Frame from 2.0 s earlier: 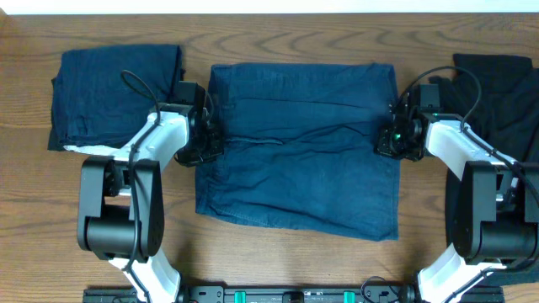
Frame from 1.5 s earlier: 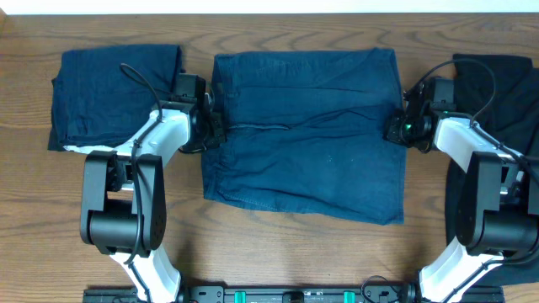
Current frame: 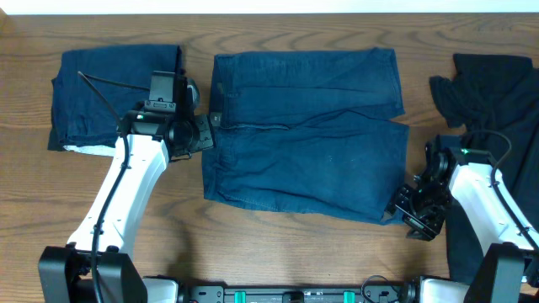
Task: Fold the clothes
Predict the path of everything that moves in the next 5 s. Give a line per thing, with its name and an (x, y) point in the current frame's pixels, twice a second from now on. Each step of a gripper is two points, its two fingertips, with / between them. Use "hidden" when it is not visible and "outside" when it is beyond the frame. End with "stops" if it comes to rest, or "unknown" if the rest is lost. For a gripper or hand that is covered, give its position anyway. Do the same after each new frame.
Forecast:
robot's left gripper: (195, 139)/(212, 135) (195, 139)/(212, 135) (195, 139)/(212, 135) (195, 139)/(212, 135) (195, 139)/(212, 135) (195, 139)/(212, 135) (195, 139)/(212, 135) (195, 139)/(212, 135) (195, 139)/(212, 135) (194, 148)/(212, 144) (198, 188)/(221, 179)
robot's right gripper: (384, 220)/(406, 236) (387, 215)/(403, 229) (391, 214)/(404, 225) (394, 211)/(407, 223) (396, 198)/(408, 207) (390, 205)/(402, 215) (388, 215)/(403, 228) (389, 204)/(400, 215) (384, 214)/(393, 222) (393, 217)/(393, 217) (392, 214)/(392, 214)

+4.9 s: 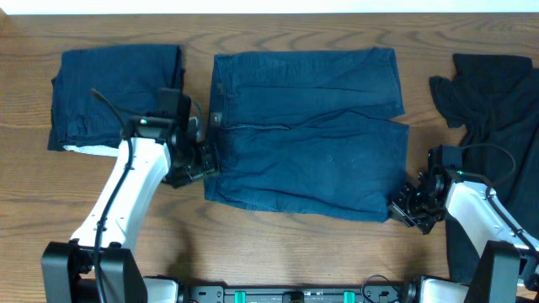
blue shorts: (306, 134) (306, 134) (305, 134) (303, 134) (301, 134) (291, 128) (295, 114) (294, 105) (290, 103) stops
robot's left gripper: (196, 178)/(220, 170) (200, 200)/(222, 188) (204, 203)/(224, 189) (215, 196)/(216, 195) (211, 204)/(212, 204) (203, 198)/(204, 197) (196, 139)/(196, 138) (201, 95)/(202, 94) (200, 94)/(200, 94) (201, 93)/(203, 93) (194, 78)/(224, 70)
robot's right gripper: (392, 216)/(392, 216) (392, 210)/(392, 210) (392, 209)/(392, 209) (392, 209)/(392, 209) (396, 201)/(396, 201) (409, 155)/(409, 155) (408, 95)/(408, 95) (396, 68)/(396, 68) (375, 60)/(375, 60) (369, 65)/(371, 65) (352, 51)/(382, 55)

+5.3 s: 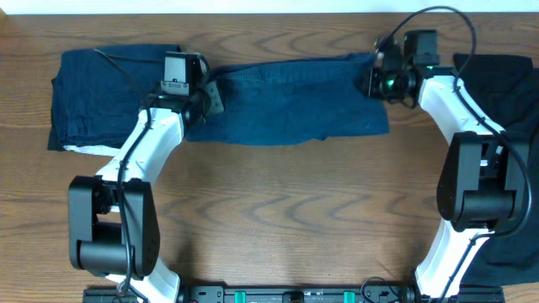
blue shorts: (288, 101) (288, 101) (294, 112) (297, 119) (301, 126) stops
robot's left gripper: (214, 98)/(214, 98) (220, 116)/(221, 116) (226, 131)/(226, 131) (235, 149)/(236, 149) (235, 119)/(238, 119) (231, 105)/(233, 104) (233, 100)/(236, 100) (228, 69)/(231, 69) (210, 92)/(213, 91) (207, 92)/(210, 92) (188, 109)/(210, 106)
robot's right gripper: (358, 87)/(359, 87) (356, 109)/(356, 109) (372, 129)/(372, 129) (394, 147)/(394, 147) (374, 110)/(374, 110) (340, 95)/(340, 95) (344, 90)/(345, 89) (345, 82)/(350, 82) (377, 74)/(380, 74) (380, 91)/(383, 90) (359, 73)/(369, 71)

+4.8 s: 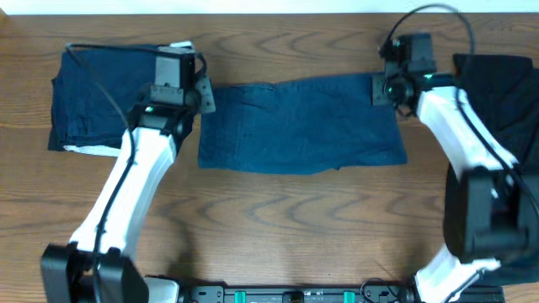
robot's left gripper: (187, 88)/(204, 86) (177, 119)/(209, 112) (187, 138)/(219, 130) (186, 135)/(220, 126) (197, 133)/(231, 127) (197, 137)/(231, 131) (208, 135)/(236, 132) (213, 136)/(232, 134) (224, 136)/(225, 136) (222, 135)/(223, 135) (223, 108)/(223, 108)
robot's right gripper: (373, 87)/(385, 86) (325, 86)/(325, 86) (298, 109)/(298, 109) (298, 133)/(298, 133) (298, 134)/(298, 134) (297, 134)/(297, 134) (297, 134)/(297, 134) (297, 134)/(297, 134) (297, 134)/(297, 134) (295, 129)/(295, 129) (297, 129)/(297, 129)

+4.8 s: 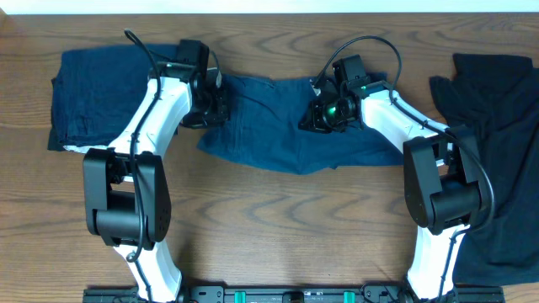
blue shorts: (301, 122) (299, 117) (295, 112) (291, 110) (289, 111) (288, 112) (288, 112) (288, 109) (290, 106) (293, 104) (303, 100)
robot's left gripper: (221, 120)/(222, 120) (230, 95)/(231, 95) (230, 89)/(231, 89) (229, 90)/(230, 90) (229, 90)/(230, 90) (229, 91)/(230, 91) (232, 92)/(233, 92) (234, 95)/(235, 95) (233, 89)/(234, 89) (240, 86)/(240, 86) (257, 81)/(258, 81)
robot's right gripper: (299, 127)/(299, 127) (293, 142)/(293, 142) (277, 154)/(277, 154) (283, 116)/(283, 116) (279, 113)/(279, 113) (274, 107)/(274, 107) (280, 81)/(280, 81) (265, 88)/(265, 88) (307, 74)/(307, 74) (373, 100)/(373, 100) (333, 129)/(333, 129)

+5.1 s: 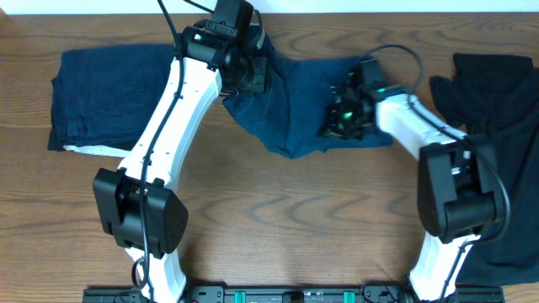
blue shorts: (305, 99) (291, 103) (254, 104) (243, 102) (249, 102) (255, 103) (272, 104) (282, 104) (283, 105) (284, 106) (289, 99)
robot's left gripper: (257, 81)/(258, 82) (237, 85)/(238, 85) (196, 84)/(197, 85) (184, 75)/(185, 75) (192, 75)/(193, 75) (210, 78)/(211, 78) (242, 79)/(243, 80) (266, 81)/(267, 81) (267, 80)/(268, 81) (269, 84)/(270, 84) (275, 71)/(276, 71)
robot's right gripper: (321, 133)/(321, 133) (281, 137)/(281, 137) (269, 139)/(269, 139) (314, 137)/(314, 137) (328, 138)/(328, 138) (330, 138)/(330, 138) (328, 138)/(328, 138) (328, 139)/(328, 139) (334, 108)/(334, 108) (308, 132)/(308, 132) (304, 133)/(304, 133)

